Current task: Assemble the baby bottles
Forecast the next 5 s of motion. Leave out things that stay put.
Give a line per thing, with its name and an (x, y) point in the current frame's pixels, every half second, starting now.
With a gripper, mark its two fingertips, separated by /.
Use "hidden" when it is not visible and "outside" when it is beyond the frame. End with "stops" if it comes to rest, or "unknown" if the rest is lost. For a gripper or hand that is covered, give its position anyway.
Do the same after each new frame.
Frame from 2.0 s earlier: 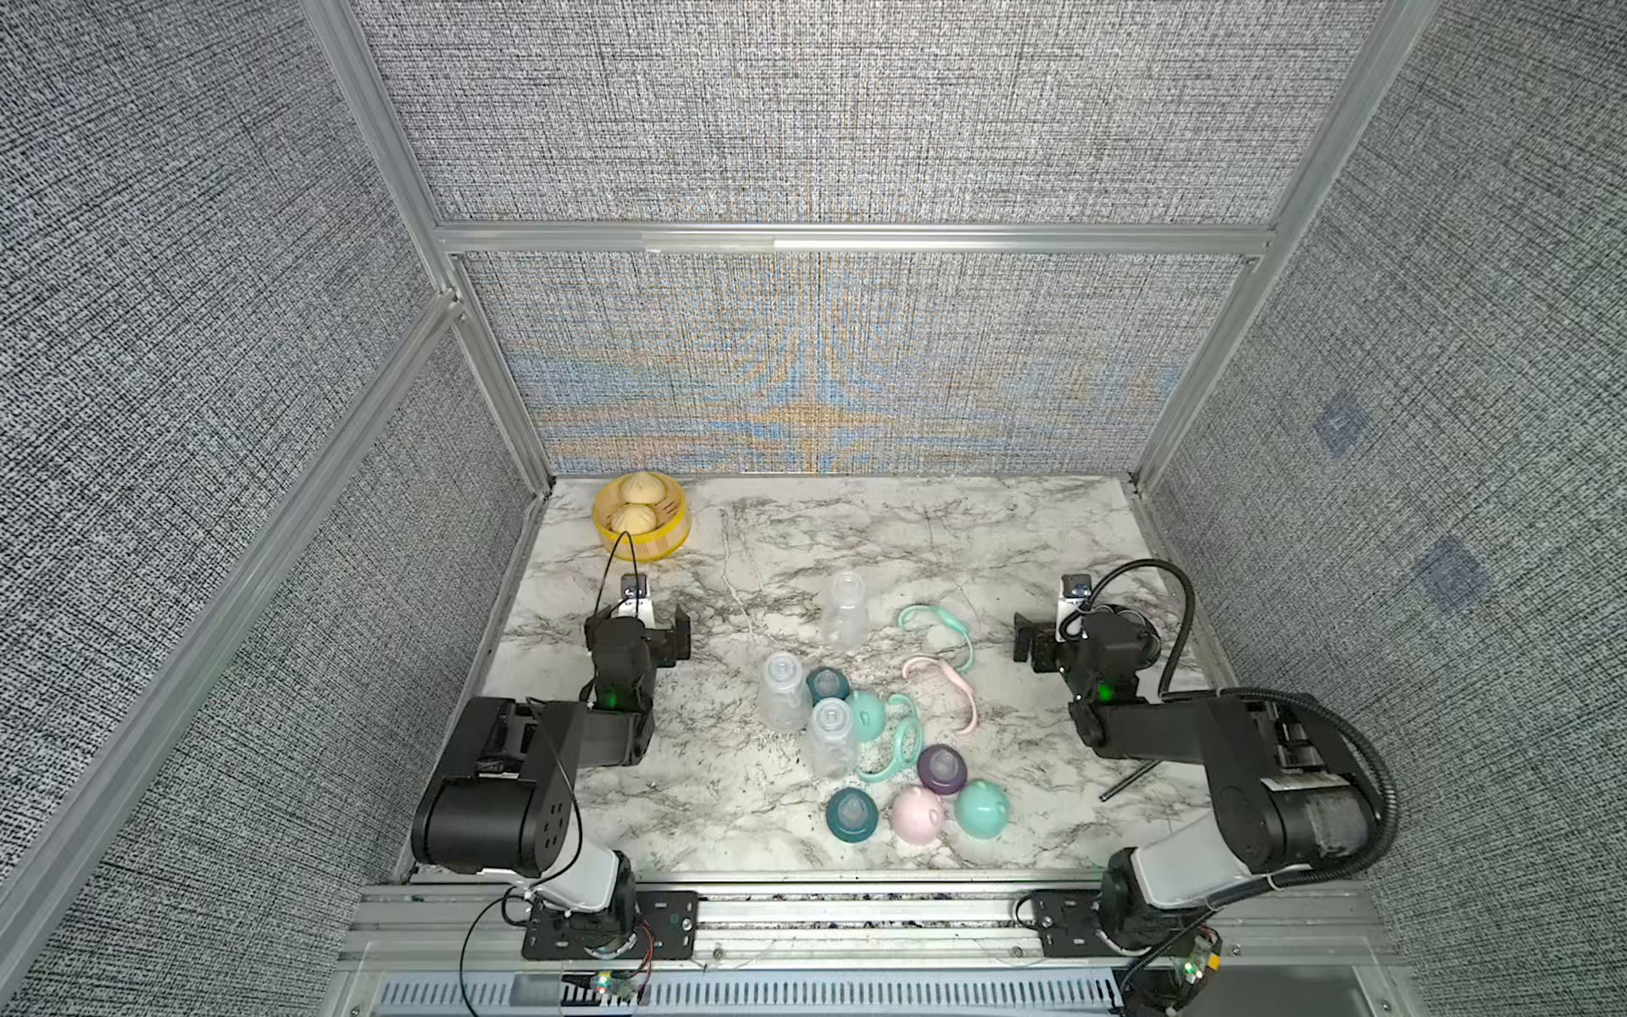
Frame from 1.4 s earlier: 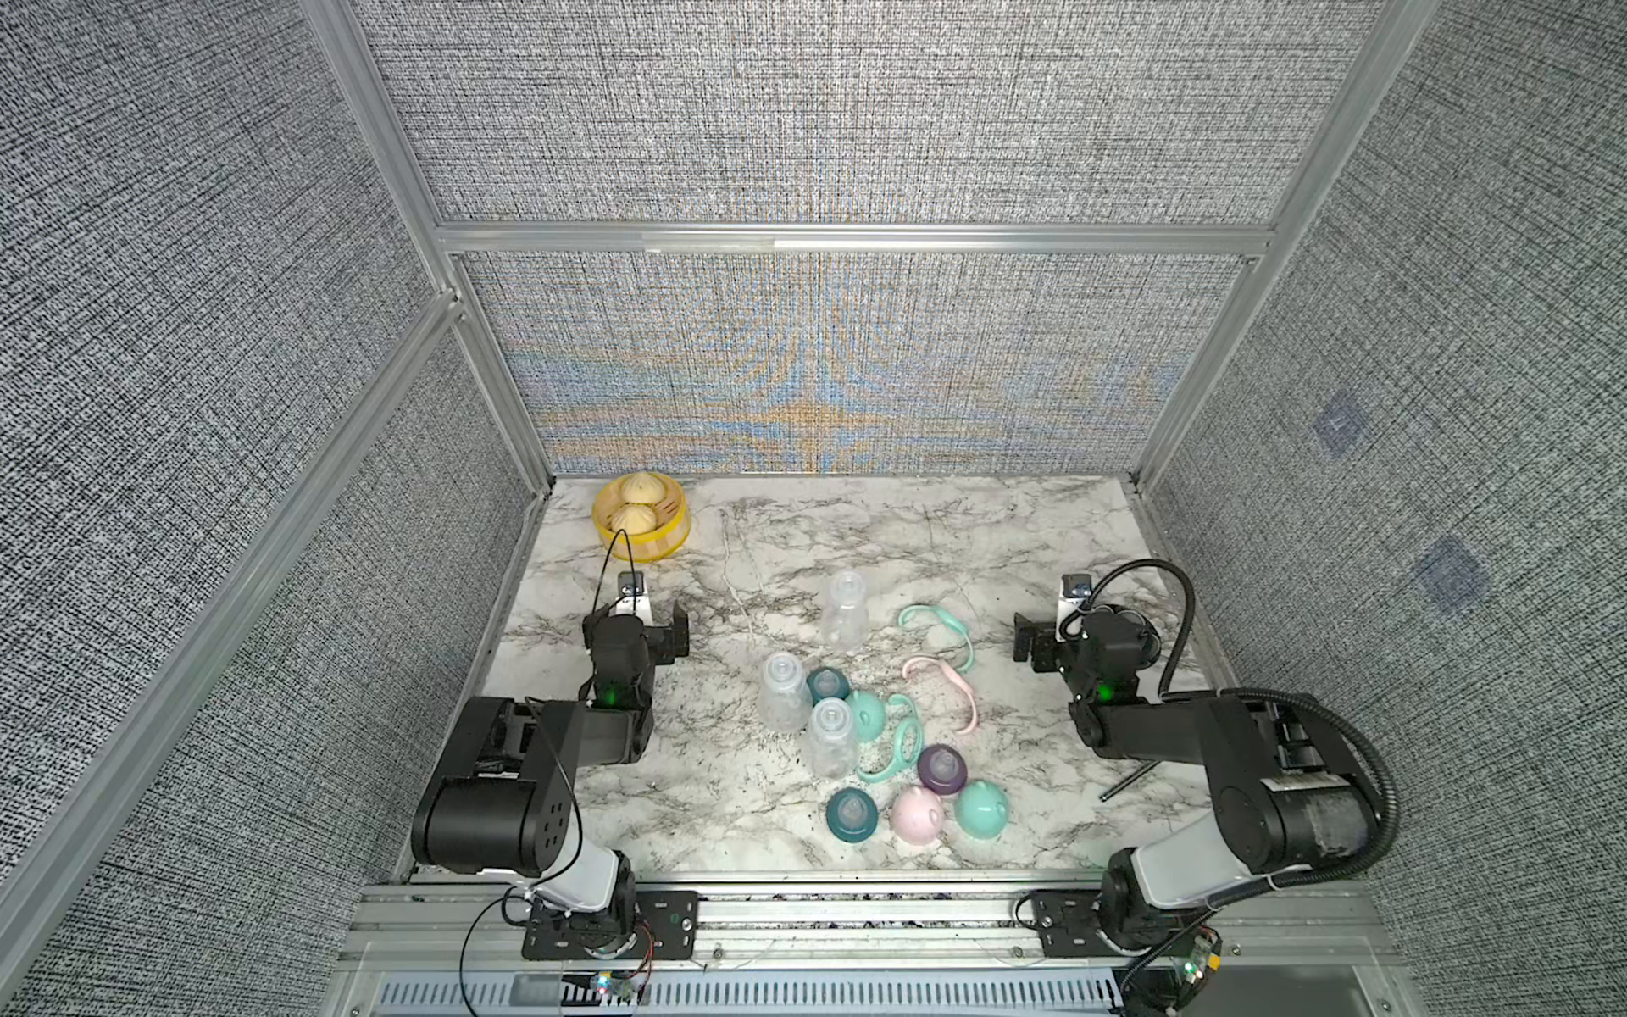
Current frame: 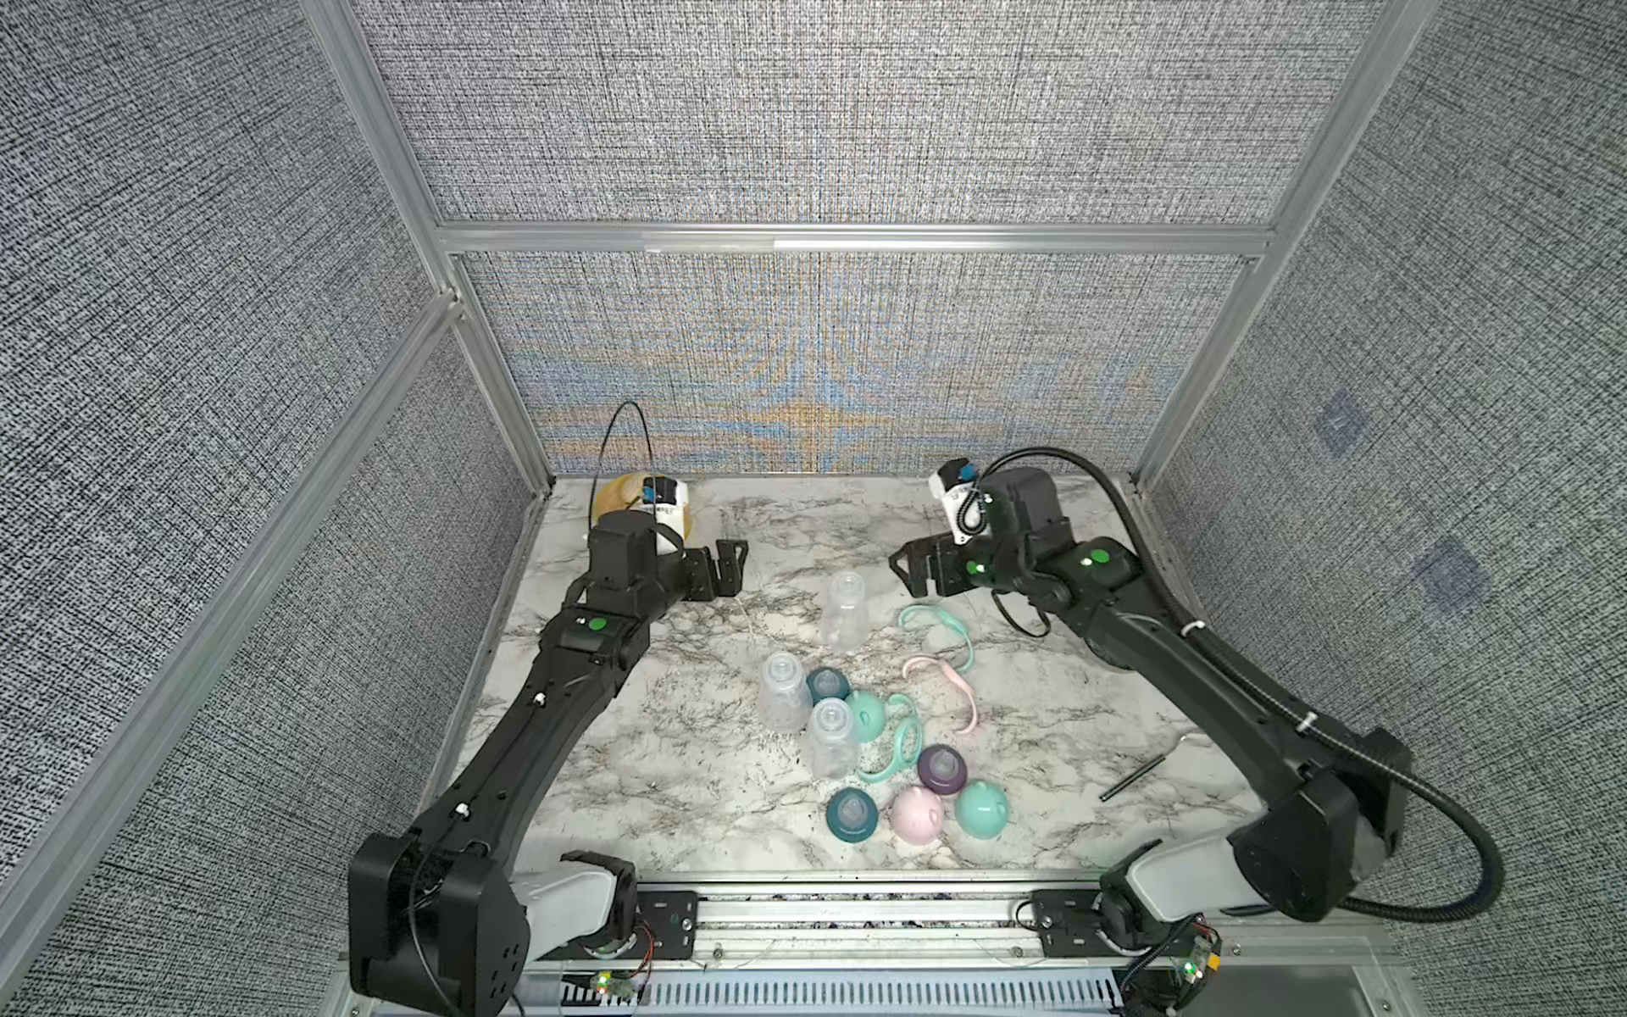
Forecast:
clear baby bottle: (844, 608) (844, 608) (844, 608) (844, 609) (860, 604) (893, 611) (883, 622) (873, 619) (864, 613) (866, 600) (861, 592)
robot's left gripper: (680, 544)/(743, 544) (712, 587)/(771, 595) (715, 591)/(773, 599) (720, 592)/(774, 600) (754, 573)/(802, 591) (821, 579)/(855, 622) (863, 599)/(887, 655) (870, 598)/(891, 646) (873, 595)/(895, 646) (873, 597)/(894, 644) (859, 579)/(886, 619)
robot's right gripper: (895, 559)/(952, 544) (830, 610)/(876, 584) (821, 605)/(864, 579) (829, 606)/(861, 586) (852, 571)/(883, 555) (887, 589)/(918, 571) (883, 602)/(911, 584) (874, 596)/(902, 578) (869, 596)/(897, 579) (866, 598)/(898, 579) (931, 603)/(971, 595)

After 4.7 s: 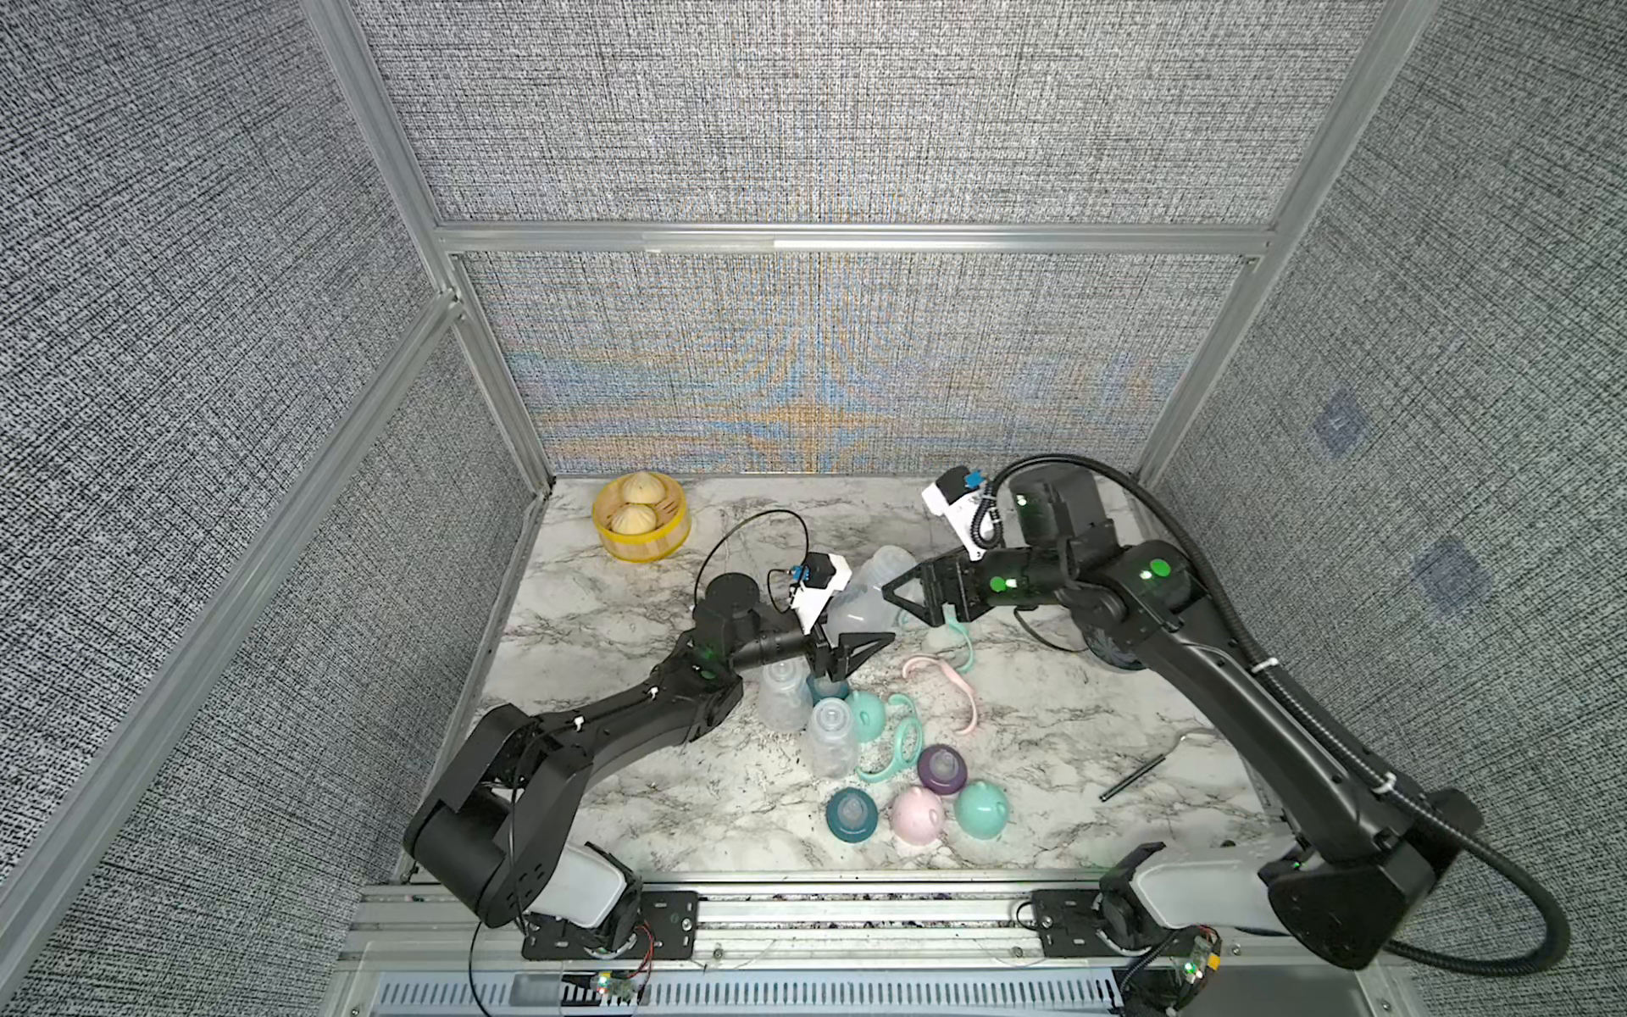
mint handle ring: (936, 631) (936, 631) (936, 631) (934, 628) (932, 626) (930, 623) (924, 591) (917, 558) (891, 562) (872, 562) (868, 566)
robot's left gripper: (868, 591)/(892, 636) (854, 572)/(884, 612) (846, 577)/(876, 620) (838, 583)/(868, 627) (836, 584)/(867, 628) (835, 588)/(866, 631) (837, 597)/(867, 639) (846, 598)/(874, 641) stops
robot's right gripper: (883, 592)/(924, 572) (947, 640)/(985, 641) (970, 663)/(991, 678) (957, 645)/(973, 659) (949, 639)/(960, 649) (950, 638)/(954, 641) (946, 597)/(951, 598) (946, 573)/(954, 572) (914, 589)/(924, 584) (898, 588)/(908, 583) (887, 598)/(897, 593)

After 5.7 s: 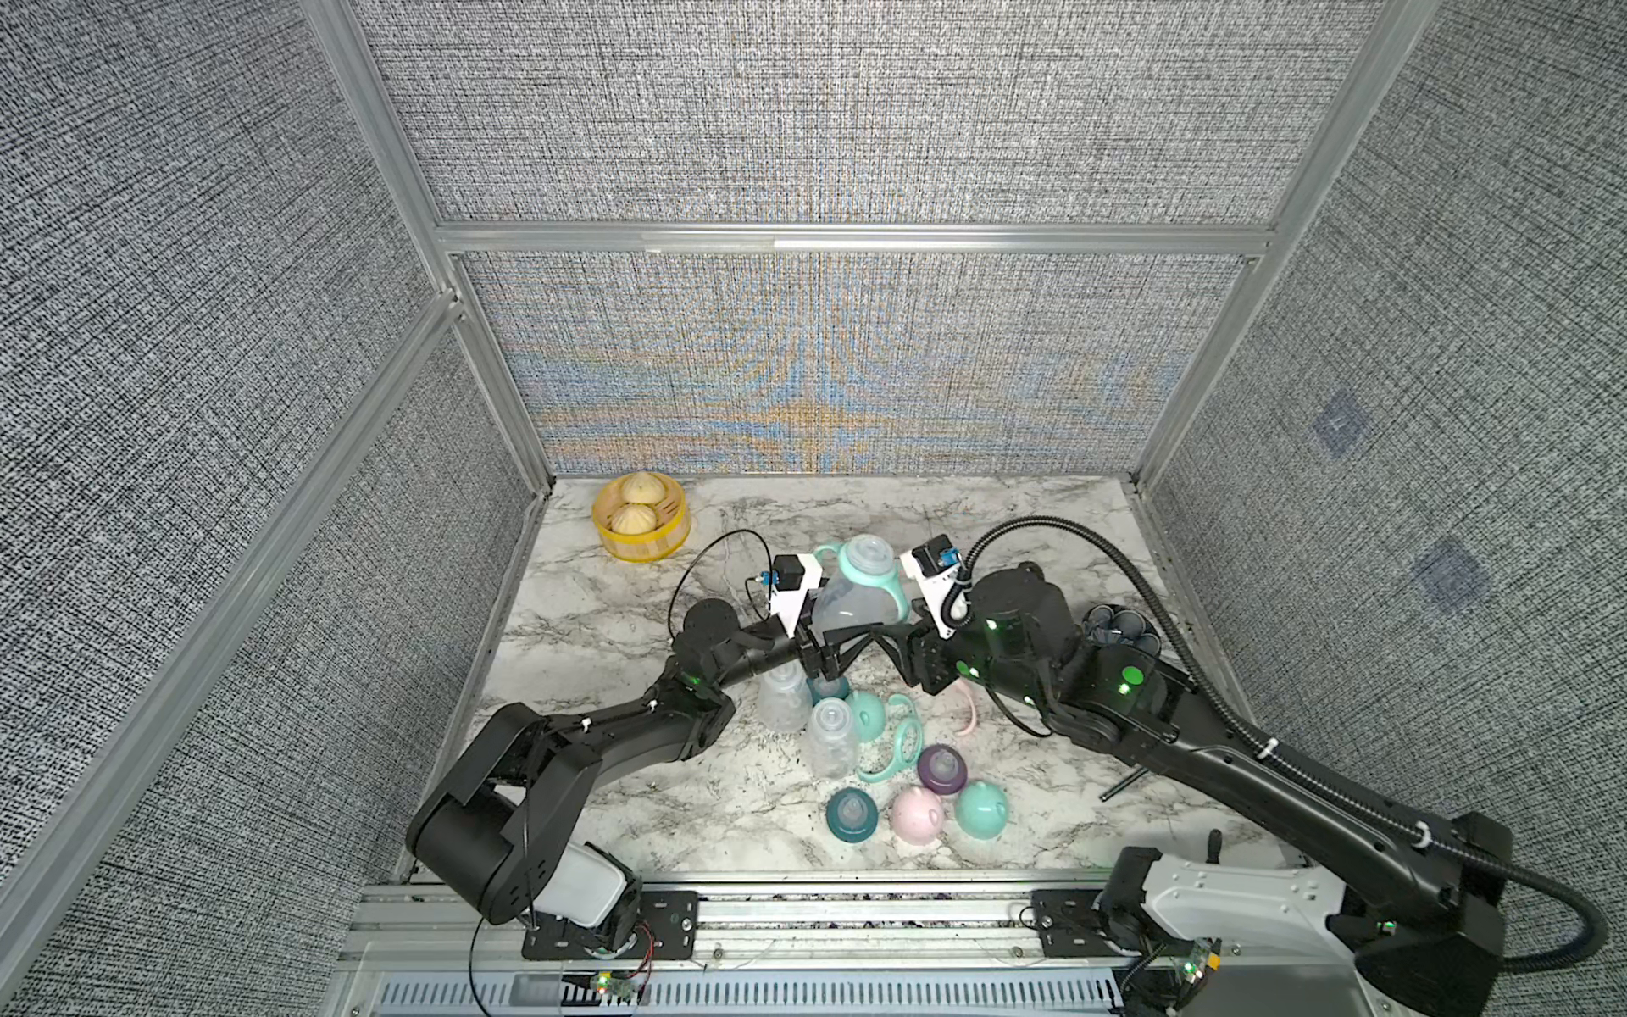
clear baby bottle: (852, 590) (846, 590) (839, 591) (829, 594) stops
mint handle ring: (864, 572) (861, 574) (852, 576) (839, 579) stops
robot's left gripper: (854, 584)/(881, 625) (849, 583)/(877, 626) (841, 580)/(871, 626) (824, 582)/(859, 626) (808, 590)/(846, 629) stops
robot's right gripper: (873, 629)/(910, 606) (940, 674)/(990, 646) (934, 729)/(977, 700) (902, 721)/(941, 694) (890, 792)/(927, 756) (856, 849)/(891, 807) (833, 849)/(871, 808) (826, 843)/(864, 802) (823, 839)/(858, 803) (823, 837)/(857, 802) (835, 833)/(868, 796)

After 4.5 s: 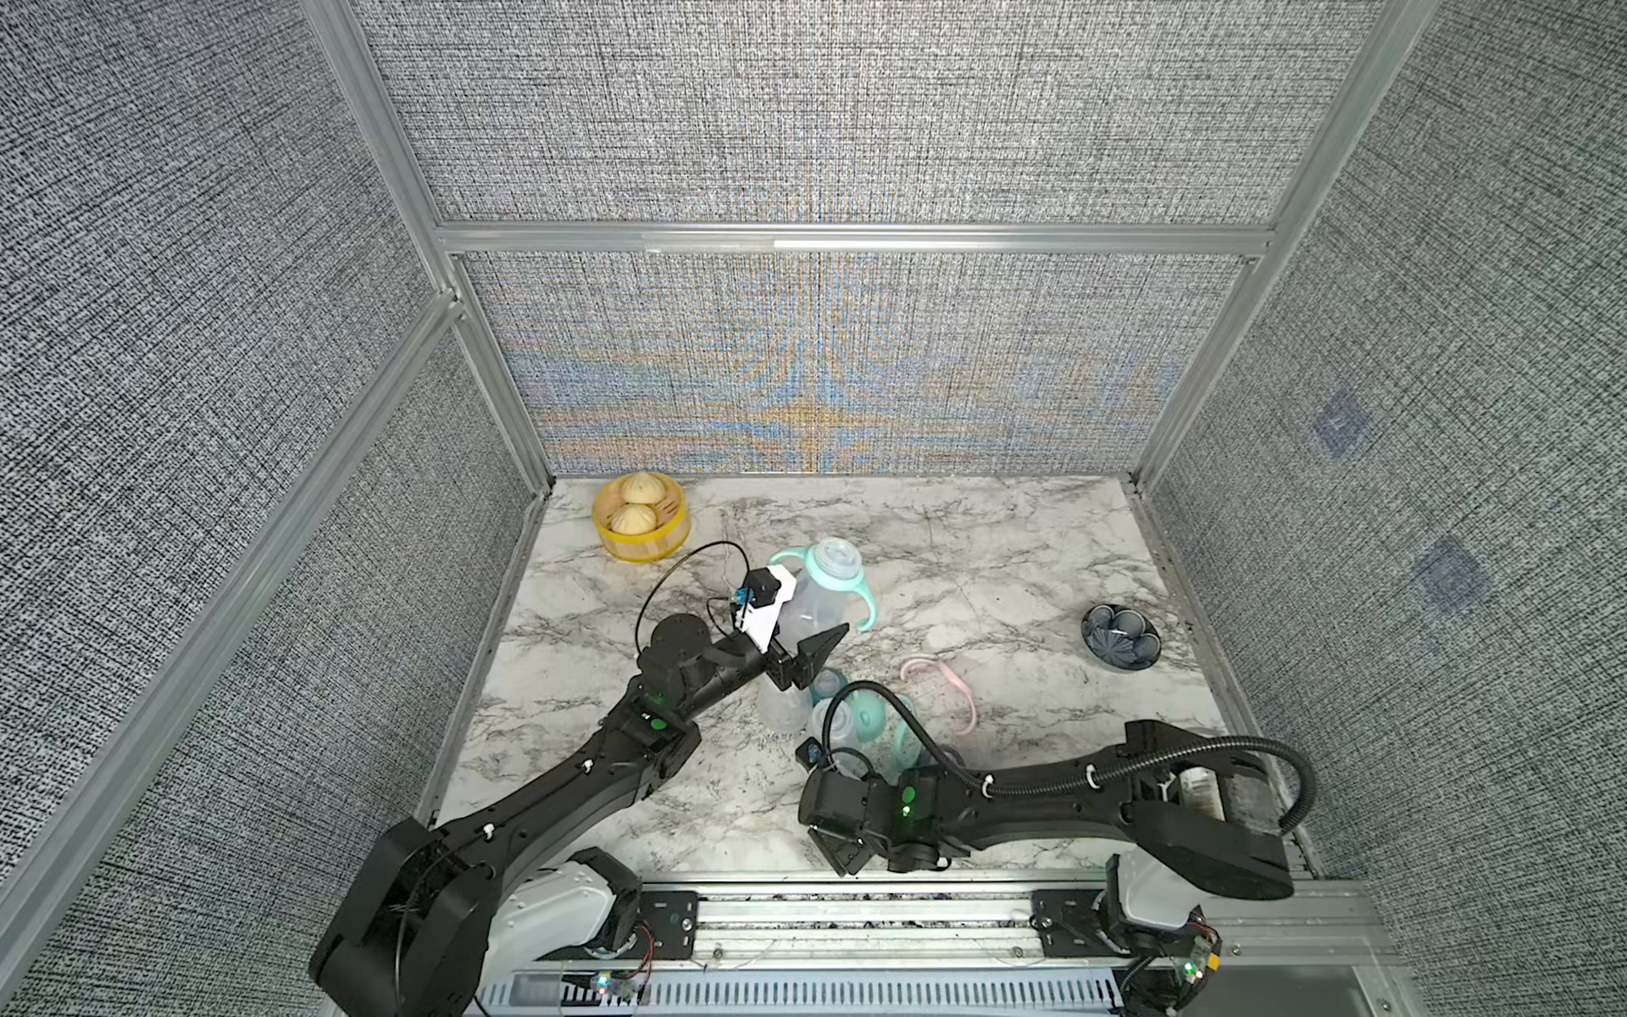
clear baby bottle: (819, 592) (820, 594) (827, 598) (844, 609) (854, 631) stops
mint handle ring: (829, 577) (832, 579) (840, 584) (857, 596) (872, 615) stops
dark teal nipple collar: hidden hidden (905, 740) (951, 639) (928, 582) (902, 590) stops
robot's left gripper: (807, 585)/(846, 625) (808, 586)/(847, 626) (817, 587)/(853, 628) (836, 598)/(866, 643) (855, 613)/(880, 664) (868, 623)/(890, 677) (870, 621)/(893, 674) (868, 618)/(892, 670) (865, 615)/(890, 669) (859, 614)/(888, 664) (848, 595)/(886, 645)
robot's right gripper: (823, 837)/(857, 803) (835, 833)/(868, 796) (891, 765)/(926, 735) (937, 641)/(973, 618) (912, 593)/(941, 571) (887, 601)/(916, 580) (887, 615)/(915, 593) (885, 613)/(914, 590) (888, 613)/(916, 588) (881, 612)/(911, 594) (887, 594)/(926, 593)

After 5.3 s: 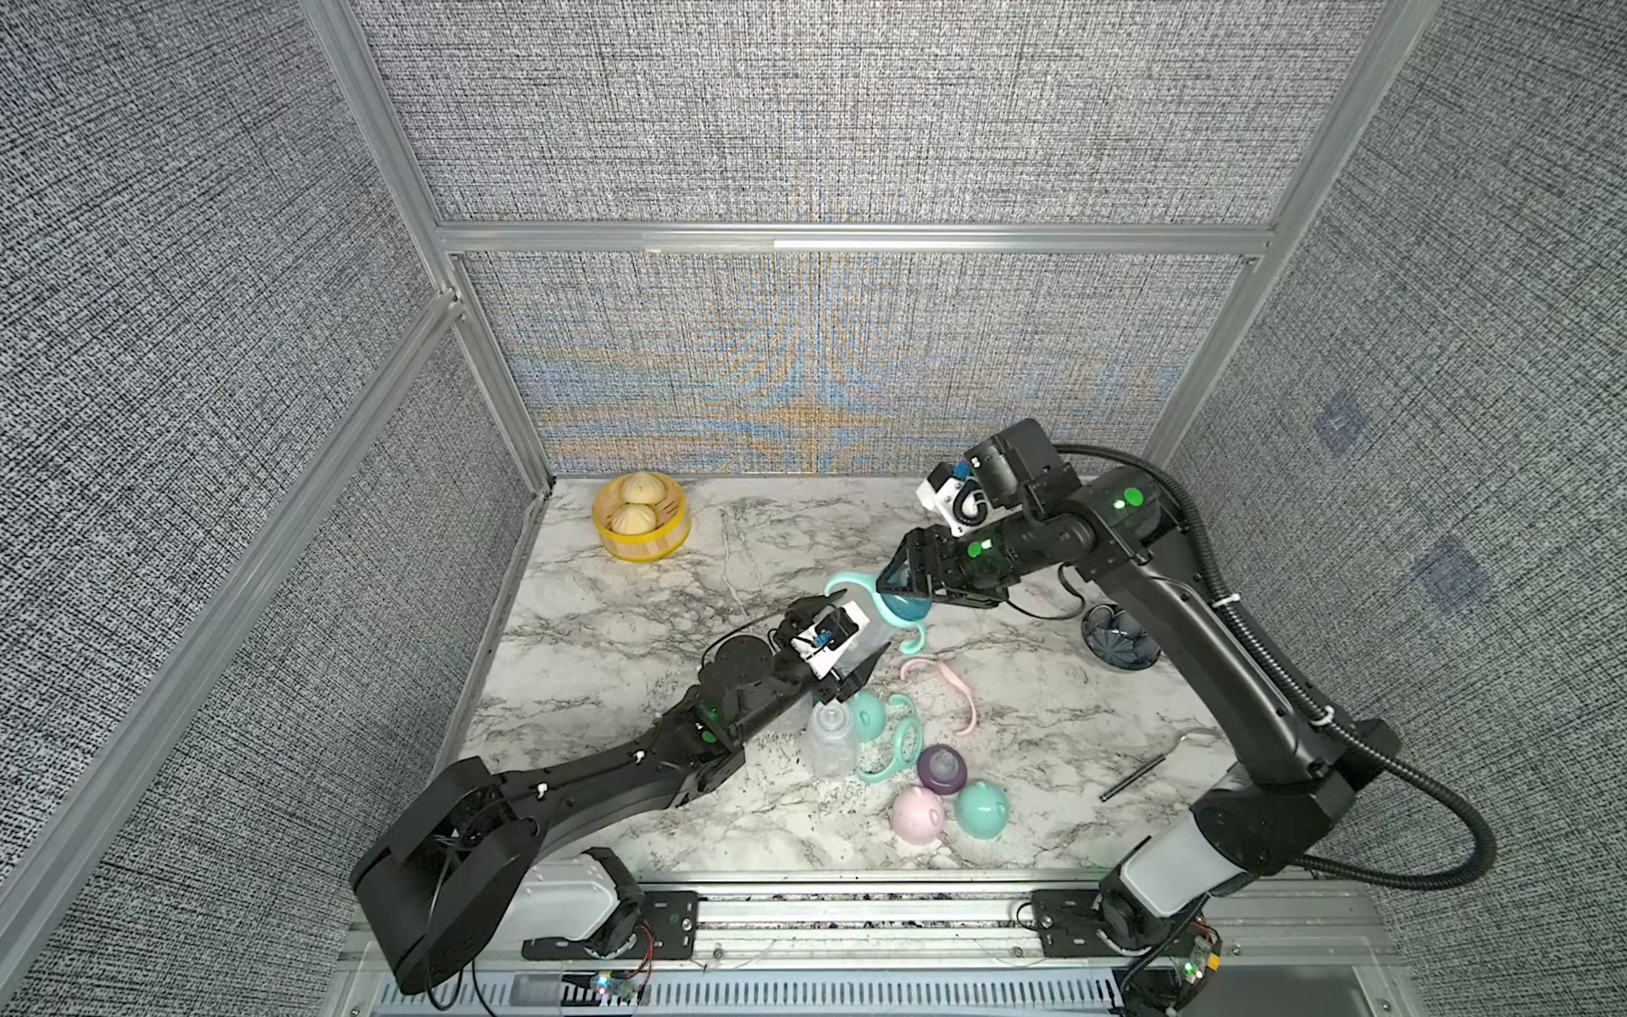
robot's left gripper: (845, 592)/(885, 640) (847, 582)/(889, 625) (875, 593)/(906, 640) (890, 609)/(913, 656) (891, 611)/(913, 657) (889, 607)/(912, 653) (861, 592)/(908, 632) (850, 586)/(900, 625) (885, 599)/(917, 650) (903, 620)/(927, 673) (906, 624)/(928, 676)
robot's right gripper: (881, 589)/(923, 596) (911, 597)/(958, 604) (931, 615)/(973, 593) (908, 598)/(945, 570) (891, 584)/(926, 557) (892, 579)/(921, 558) (865, 569)/(909, 557) (871, 563)/(925, 550) (901, 597)/(936, 567) stops

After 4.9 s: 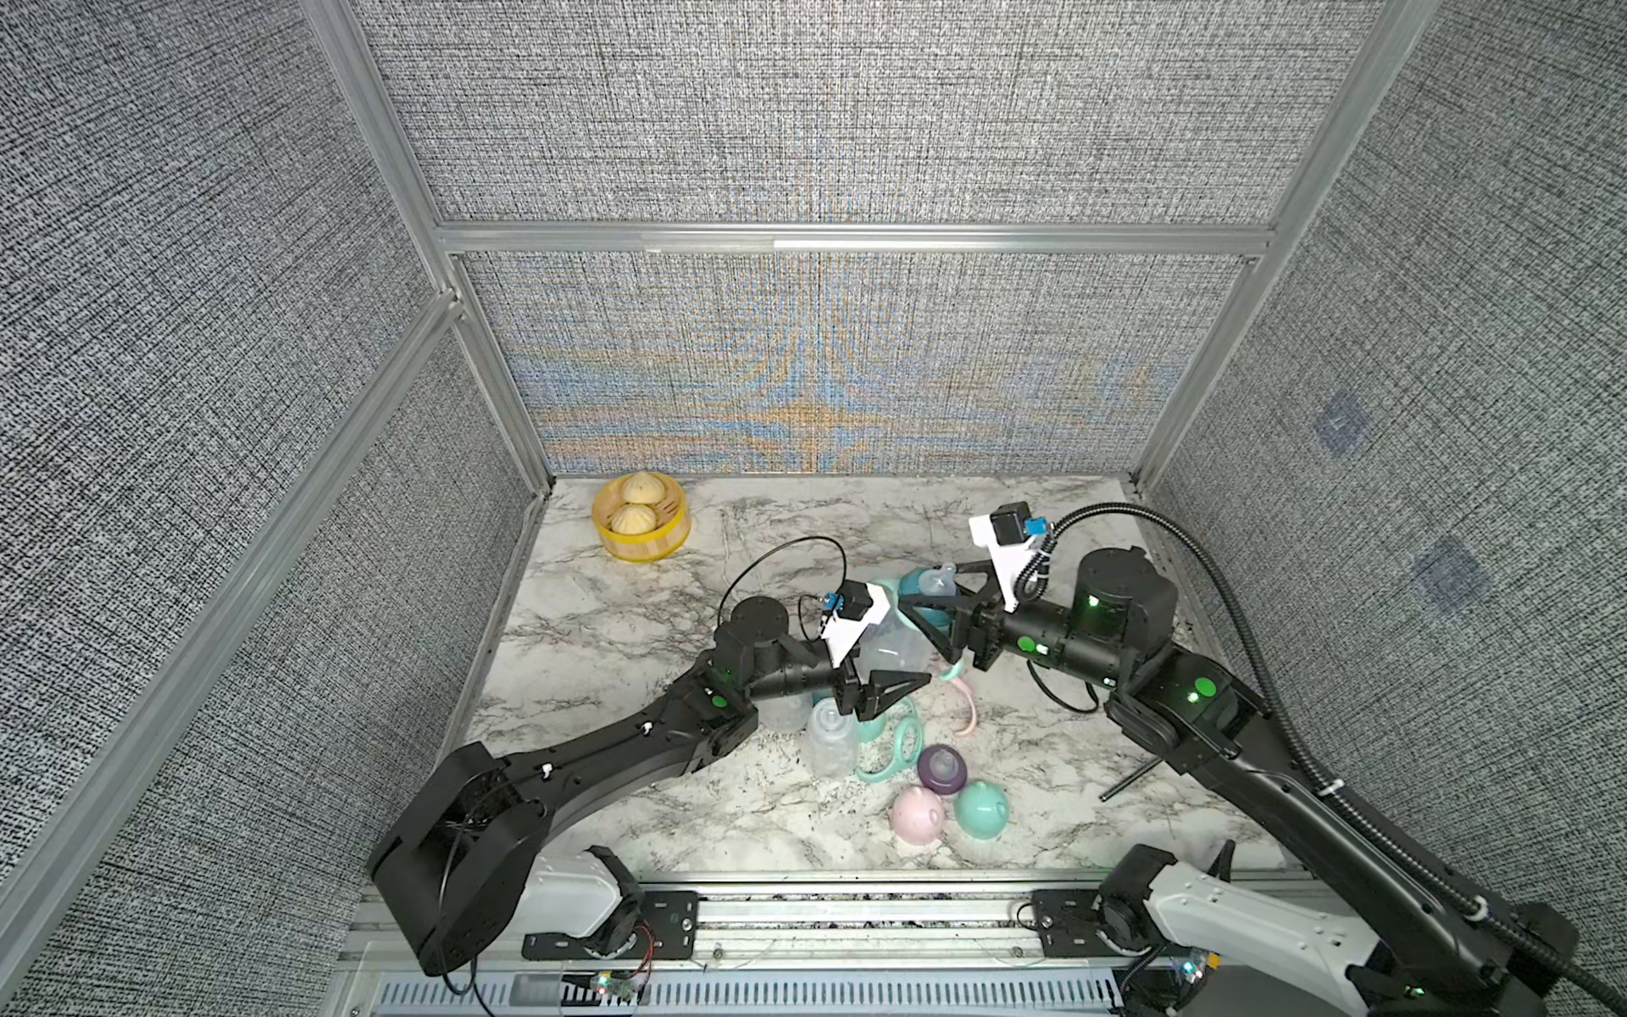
clear baby bottle: (895, 638) (895, 638) (895, 638) (890, 631) (880, 610) (878, 605) (889, 623) stops
mint handle ring: (915, 615) (915, 615) (915, 615) (909, 608) (894, 586) (890, 579) (908, 599) (918, 610) stops
dark teal nipple collar: (928, 597) (926, 597) (925, 597) (921, 588) (909, 564) (904, 558) (920, 580) (930, 592) stops
robot's left gripper: (905, 624)/(928, 676) (905, 624)/(928, 676) (905, 623)/(927, 675) (896, 612)/(924, 661) (862, 584)/(912, 621) (850, 581)/(900, 617) (884, 607)/(917, 654) (903, 627)/(927, 675) stops
robot's right gripper: (900, 601)/(931, 573) (899, 597)/(928, 571) (899, 599)/(929, 573) (898, 588)/(930, 567) (874, 550)/(919, 548) (893, 546)/(942, 539) (914, 610)/(952, 582) (918, 608)/(953, 582) (915, 598)/(945, 577) stops

